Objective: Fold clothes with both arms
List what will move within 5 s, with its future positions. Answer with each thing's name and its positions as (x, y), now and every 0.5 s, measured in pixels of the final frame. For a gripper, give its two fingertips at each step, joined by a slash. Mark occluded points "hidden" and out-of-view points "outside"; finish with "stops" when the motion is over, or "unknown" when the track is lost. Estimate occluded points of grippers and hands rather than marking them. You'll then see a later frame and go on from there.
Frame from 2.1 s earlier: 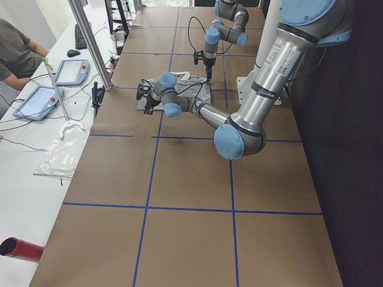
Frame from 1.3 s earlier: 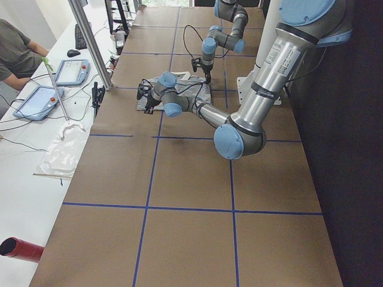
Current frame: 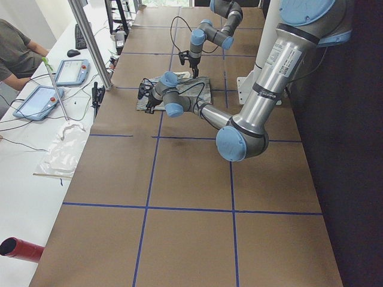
robot's left gripper: (147, 113)/(147, 108) (147, 114)/(148, 108) (147, 113)/(148, 108) (148, 113)/(149, 108) (148, 112)/(149, 107) (148, 112)/(149, 106) (149, 111)/(149, 106) (149, 111)/(150, 106) (149, 110)/(150, 105) (172, 102)/(171, 96) (205, 109)/(202, 102)
robot's right gripper: (196, 77)/(193, 68) (190, 84)/(187, 75) (183, 77)/(181, 68) (185, 72)/(184, 63) (191, 78)/(195, 71) (197, 82)/(204, 77) (200, 82)/(207, 78) (202, 82)/(206, 79) (205, 81)/(205, 81) (205, 77)/(206, 77) (206, 77)/(206, 77)

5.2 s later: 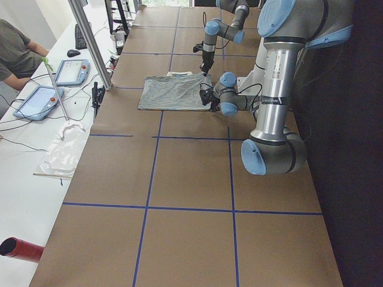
striped grey shirt: (175, 92) (175, 92) (175, 92) (173, 91) (171, 91) (169, 91) (167, 91) (163, 91) stops
robot's left gripper: (210, 110)/(208, 104) (214, 111)/(212, 105) (213, 106)/(212, 106) (214, 95)/(214, 95) (195, 82)/(195, 82) (171, 87)/(171, 87) (151, 97)/(151, 97) (132, 97)/(133, 93) (144, 96)/(144, 92) (156, 103)/(156, 103) (144, 133)/(144, 133)
robot's right gripper: (206, 77)/(206, 77) (206, 77)/(206, 77) (206, 77)/(206, 76) (208, 71)/(208, 70) (193, 62)/(194, 62) (171, 66)/(171, 66) (155, 73)/(156, 73) (142, 68)/(151, 67) (144, 62)/(155, 61) (153, 46)/(161, 45) (165, 28)/(168, 24)

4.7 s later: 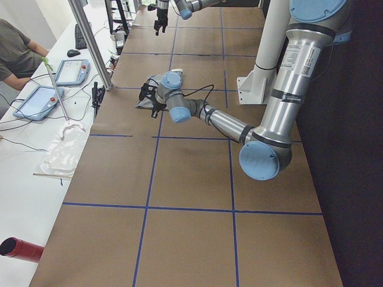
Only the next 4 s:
robot's left gripper: (153, 114)/(153, 114) (137, 146)/(138, 145) (138, 170)/(145, 158) (162, 187)/(168, 168) (166, 194)/(171, 173) (165, 195)/(170, 174) (168, 199)/(172, 178) stops
robot's right gripper: (158, 37)/(164, 35) (169, 22)/(171, 17) (176, 16)/(176, 11) (179, 17)/(179, 12) (181, 16)/(181, 12) stops

